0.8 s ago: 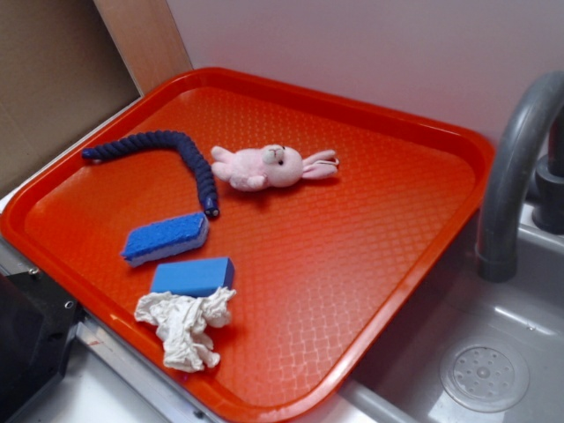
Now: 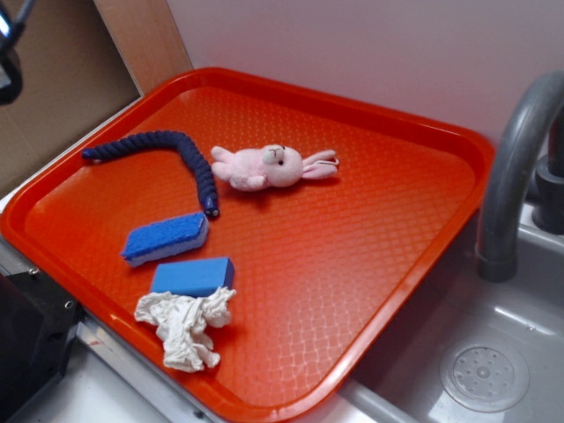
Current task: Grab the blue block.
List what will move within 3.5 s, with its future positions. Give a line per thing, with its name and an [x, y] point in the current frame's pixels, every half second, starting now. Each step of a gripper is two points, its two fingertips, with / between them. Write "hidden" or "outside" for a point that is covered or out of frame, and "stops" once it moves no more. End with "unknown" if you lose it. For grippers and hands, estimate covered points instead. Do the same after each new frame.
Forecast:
blue block: [193, 279] [193, 279] [193, 279] [193, 280] [193, 280] [189, 262] [181, 231] [175, 207]
crumpled white paper towel: [185, 324] [185, 324] [185, 324] [187, 327] [189, 331] [191, 317] [192, 292] [192, 272]
robot's right gripper: [10, 32]/[19, 71] [112, 86]/[81, 127] [158, 158]/[131, 211] [199, 212]/[179, 269] [224, 255]/[201, 316] [229, 271]/[210, 324] [226, 268]/[210, 315] [197, 148]/[198, 190]

